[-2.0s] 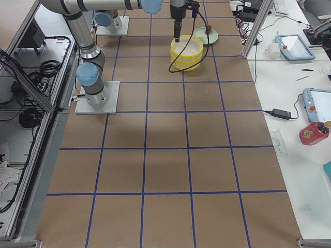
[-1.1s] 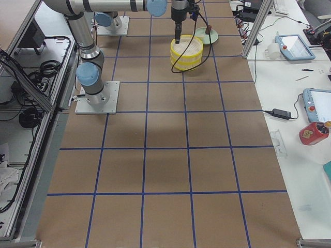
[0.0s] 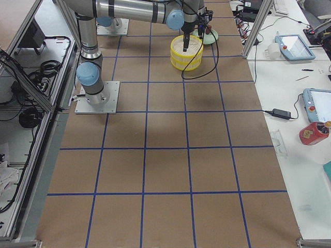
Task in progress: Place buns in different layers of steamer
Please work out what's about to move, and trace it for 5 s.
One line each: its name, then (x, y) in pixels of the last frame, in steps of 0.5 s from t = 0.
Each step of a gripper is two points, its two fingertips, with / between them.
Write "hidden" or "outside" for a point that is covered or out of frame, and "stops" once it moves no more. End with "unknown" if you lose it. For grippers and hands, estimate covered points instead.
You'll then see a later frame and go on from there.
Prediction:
yellow steamer layer: (187, 49) (187, 49) (187, 49) (187, 48) (186, 46) (186, 44) (186, 46) (186, 52) (186, 56) stops
robot's left gripper: (202, 31)/(201, 38) (202, 35)/(202, 38) (203, 35)/(203, 35) (198, 24)/(198, 25) (195, 21)/(194, 22) (194, 21)/(194, 22) (192, 26)/(192, 27) (188, 37)/(188, 37) (190, 46)/(189, 47) (190, 45)/(190, 48) (193, 38)/(191, 44)
robot's right gripper: (185, 41)/(184, 51) (187, 47)/(186, 57) (186, 53)/(185, 62) (185, 58)/(185, 62) (185, 59)/(185, 60) (187, 56)/(187, 57) (185, 53)/(185, 54) (185, 64)/(186, 65) (186, 68)/(186, 69) stops

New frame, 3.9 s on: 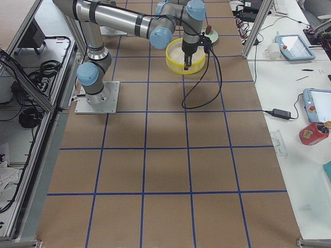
yellow steamer layer: (186, 56) (185, 56) (185, 56) (185, 56) (186, 55) (187, 52) stops
robot's left gripper: (189, 46)/(189, 47) (190, 45)/(190, 48) (192, 40)/(191, 45) (199, 27)/(196, 34) (204, 19)/(200, 26) (209, 22)/(205, 29) (211, 22)/(207, 30) (211, 24)/(207, 31) (210, 25)/(206, 32) (208, 30)/(206, 32) (209, 29)/(208, 30)
robot's right gripper: (186, 68)/(186, 69) (186, 68)/(186, 69) (186, 68)/(186, 69) (186, 68)/(186, 69) (186, 68)/(186, 69) (188, 64)/(188, 65) (189, 59)/(189, 60) stops

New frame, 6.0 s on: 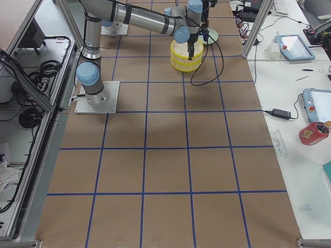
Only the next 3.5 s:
brown bun: hidden (194, 35) (191, 38) (187, 43) (186, 45) (185, 48) stops
robot's left gripper: (206, 25)/(205, 26) (201, 28)/(201, 29) (190, 41)/(189, 41) (188, 41)/(186, 44) (188, 37)/(186, 43) (191, 32)/(189, 38) (193, 17)/(191, 22) outside/(181, 3)
robot's right gripper: (189, 52)/(190, 59) (189, 47)/(189, 56) (181, 42)/(181, 53) (183, 38)/(183, 49) (184, 36)/(184, 47) (184, 37)/(184, 48) (184, 36)/(184, 47) (182, 32)/(183, 43)

